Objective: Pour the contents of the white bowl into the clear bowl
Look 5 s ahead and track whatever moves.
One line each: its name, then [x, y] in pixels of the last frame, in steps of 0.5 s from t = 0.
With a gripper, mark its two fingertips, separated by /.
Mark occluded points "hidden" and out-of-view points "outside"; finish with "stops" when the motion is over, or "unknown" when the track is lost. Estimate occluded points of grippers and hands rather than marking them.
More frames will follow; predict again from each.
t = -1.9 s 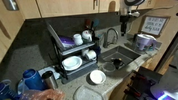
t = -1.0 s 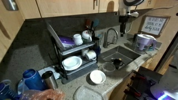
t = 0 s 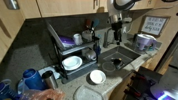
gripper: [120, 42]/[118, 45] [119, 43]/[117, 45] [118, 44]/[117, 47] [113, 50]/[111, 54] [107, 57]/[104, 62] [107, 59]/[104, 65] [107, 63]/[104, 70] [104, 69]/[98, 75] [101, 72]/[94, 77] [98, 75]/[90, 80] [98, 78]/[91, 84]

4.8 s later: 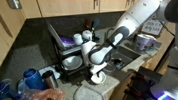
gripper: [98, 77]/[90, 83] [97, 78]/[91, 84] [97, 78]/[91, 83] [94, 78]/[91, 81] [94, 79]/[91, 82] [96, 80]/[94, 82] [97, 80]/[96, 81] [100, 80]/[96, 84] [99, 78]/[96, 83] [98, 77]/[95, 82] [97, 80]/[97, 81]

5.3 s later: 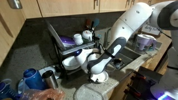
white bowl: [100, 76] [100, 76] [99, 76] [99, 76] [99, 77] [99, 77] [99, 77] [99, 77] [98, 76] [98, 73] [97, 69]
gripper: [97, 80]/[96, 81] [95, 77]/[94, 78] [93, 72]/[92, 73] [93, 74]/[92, 75] [96, 76]/[93, 82] [96, 78]/[94, 83] [97, 78]/[94, 83] [96, 81]/[96, 82] [96, 81]/[96, 81] [95, 77]/[94, 78] [93, 73]/[92, 74]

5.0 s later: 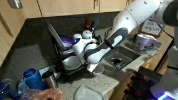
white bowl: [97, 69] [98, 69] [100, 69] [101, 69] [102, 68] [102, 68] [102, 69] [102, 69] [103, 68] [103, 67] [104, 65]
gripper: [93, 73]/[92, 74] [94, 73]/[93, 73] [95, 72]/[95, 72] [97, 71]/[96, 71] [98, 68]/[97, 68] [98, 68]/[97, 68] [98, 69]/[98, 69] [98, 68]/[97, 68] [99, 67]/[98, 67] [100, 65]/[100, 65] [101, 63]/[100, 63]

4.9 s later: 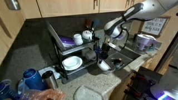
white bowl: [104, 65] [106, 65] [105, 65] [105, 65] [105, 64] [105, 64] [105, 64] [106, 63] [107, 62] [108, 60] [108, 60]
gripper: [101, 63]/[100, 63] [103, 63]/[102, 63] [103, 62]/[102, 62] [103, 62]/[102, 61] [102, 60]/[102, 60] [102, 60]/[102, 60] [103, 62]/[103, 61] [104, 60]/[104, 59] [105, 58]/[105, 57] [107, 56]/[107, 55] [108, 55]/[107, 55]

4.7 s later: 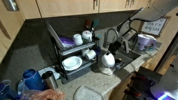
white bowl: [108, 60] [108, 59] [109, 59] [107, 59] [103, 61] [101, 65] [100, 70] [100, 71] [100, 71] stops
gripper: [107, 56]/[107, 55] [108, 55]/[108, 54] [109, 55]/[109, 54] [108, 54]/[108, 53] [103, 57]/[103, 56] [99, 62]/[99, 62] [97, 69]/[97, 69] [97, 72]/[97, 72] [97, 72]/[97, 72] [97, 72]/[97, 73] [99, 73]/[98, 73]

